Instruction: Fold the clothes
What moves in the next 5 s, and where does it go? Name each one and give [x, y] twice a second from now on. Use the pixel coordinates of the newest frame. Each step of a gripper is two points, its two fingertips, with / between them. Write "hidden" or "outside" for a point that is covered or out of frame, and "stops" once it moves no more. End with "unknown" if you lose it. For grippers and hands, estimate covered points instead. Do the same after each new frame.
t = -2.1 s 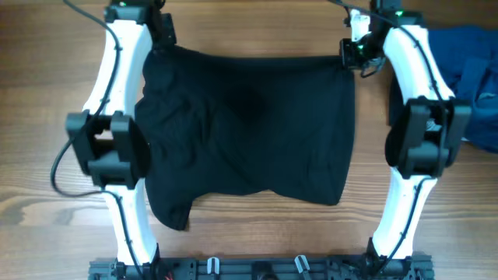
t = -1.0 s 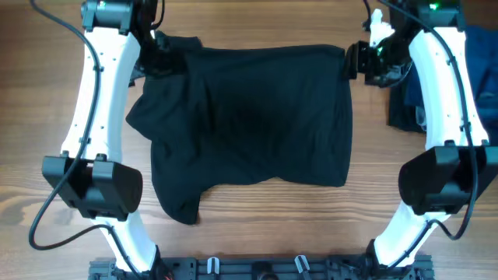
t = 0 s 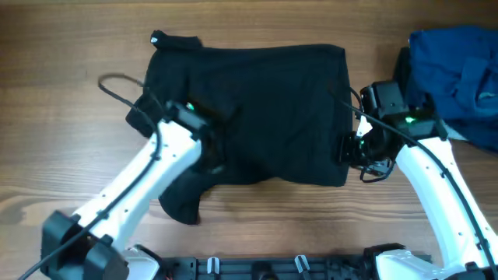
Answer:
robot's left gripper: [182, 181]/[219, 166] [188, 223]/[203, 214] [189, 221]/[204, 212] [173, 183]/[173, 183] [164, 173]/[164, 173] [162, 173]/[163, 172] [157, 183]/[157, 183] [156, 204]/[178, 192] [163, 138]/[187, 124] [115, 111]/[139, 96] [155, 109]/[155, 109]
robot's right gripper: [332, 157]/[356, 164] [328, 152]/[350, 159] [327, 148]/[349, 155] [328, 158]/[350, 165] [324, 178]/[341, 184] [333, 180]/[334, 180] [360, 179]/[360, 179] [350, 175]/[363, 183] [348, 123]/[363, 128] [337, 118]/[352, 122] [337, 120]/[352, 124]

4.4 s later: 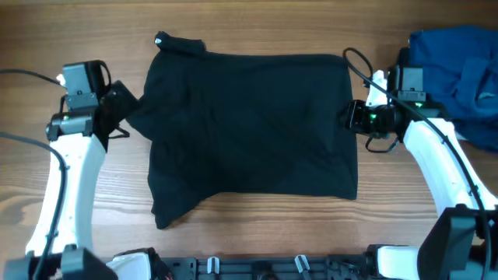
black T-shirt: [244, 127] [244, 127] [244, 127] [244, 127] [246, 127] [250, 127] [251, 127] [250, 127] [250, 127] [254, 125] [258, 125]
robot's left gripper: [105, 113]/[129, 96] [148, 112]/[154, 108] [128, 116]/[139, 109] [123, 114]/[141, 105] [150, 103]/[150, 103] [209, 101]/[215, 101] [202, 126]/[216, 128] [152, 118]/[174, 113] [174, 126]/[174, 126] [218, 116]/[218, 116] [228, 135]/[245, 137]
robot's right gripper: [338, 118]/[352, 122] [337, 120]/[352, 124] [337, 121]/[352, 125] [337, 122]/[352, 126] [337, 125]/[352, 129] [337, 127]/[352, 131] stops

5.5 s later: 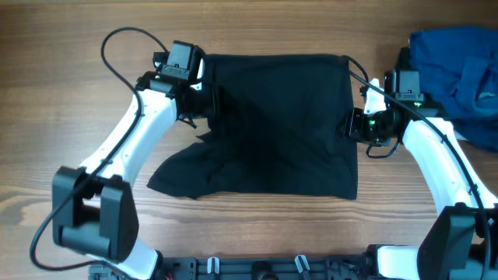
black T-shirt: [258, 125] [246, 125] [234, 125] [223, 124] [219, 124] [219, 124] [219, 124] [219, 124] [219, 124] [217, 124] [215, 124]
robot's left gripper: [194, 108]/[217, 106] [207, 108]/[215, 108] [187, 110]/[187, 110] [115, 103]/[116, 103] [124, 113]/[157, 106] [137, 101]/[166, 105] [145, 110]/[164, 114] [155, 118]/[155, 118] [124, 116]/[124, 116] [90, 137]/[118, 128] [152, 167]/[181, 151]
robot's right gripper: [337, 129]/[352, 133] [337, 129]/[352, 133] [337, 130]/[352, 134] [337, 130]/[352, 134] [337, 126]/[352, 130] [337, 127]/[352, 130] [336, 125]/[353, 129] [336, 125]/[353, 129] [336, 125]/[354, 129] [333, 134]/[357, 140] [301, 175]/[328, 174]

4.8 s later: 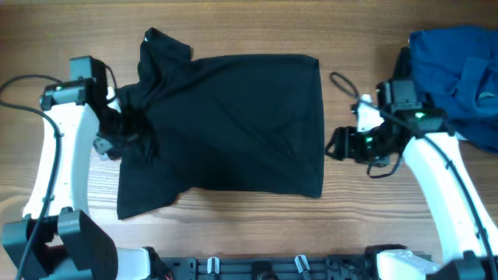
black T-shirt: [216, 124] [215, 124] [215, 123] [215, 124] [216, 125] [217, 126] [219, 128] [223, 121] [224, 117] stops
robot's left gripper: [125, 149]/[153, 133] [156, 196]/[186, 175] [151, 205]/[178, 179] [156, 213]/[168, 194] [161, 232]/[159, 196] [160, 211]/[160, 210] [149, 201]/[149, 201] [149, 154]/[149, 154] [160, 126]/[160, 126] [154, 121]/[166, 101] [143, 122]/[169, 94]
robot's right gripper: [325, 153]/[350, 157] [289, 190]/[315, 190] [292, 185]/[318, 186] [289, 181]/[319, 187] [304, 169]/[325, 191] [312, 174]/[315, 177] [322, 184]/[322, 185] [325, 175]/[326, 175] [326, 149]/[326, 149] [310, 124]/[339, 145] [316, 149]/[330, 152]

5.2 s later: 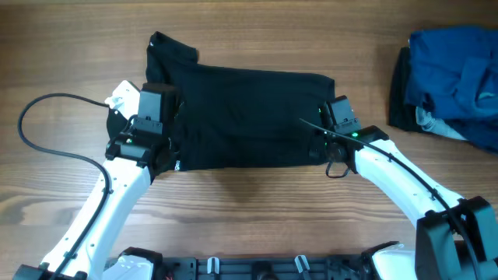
robot's right gripper: [316, 145]/[327, 147] [320, 151]/[320, 151] [312, 142]/[322, 144] [309, 150]/[324, 155] [316, 143]/[316, 143] [330, 127]/[333, 128] [311, 140]/[324, 144] [306, 144]/[323, 150] [311, 147]/[317, 150] [315, 148]/[315, 148] [314, 141]/[320, 143]

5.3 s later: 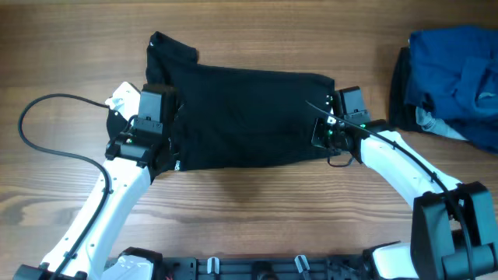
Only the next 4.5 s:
robot's left gripper: [142, 126]/[170, 99] [142, 126]/[170, 99] [144, 115]/[172, 91] [132, 42]/[167, 24] [142, 26]/[174, 20] [154, 44]/[180, 42] [159, 47]/[159, 47] [156, 48]/[156, 48] [157, 48]/[157, 48] [144, 37]/[144, 37]
robot's right gripper: [317, 134]/[317, 134] [321, 123]/[321, 123] [321, 113]/[344, 124] [331, 58]/[365, 64] [327, 68]/[358, 73] [326, 72]/[354, 77] [326, 72]/[352, 77] [315, 76]/[338, 79] [313, 79]/[319, 79] [322, 80]/[323, 80]

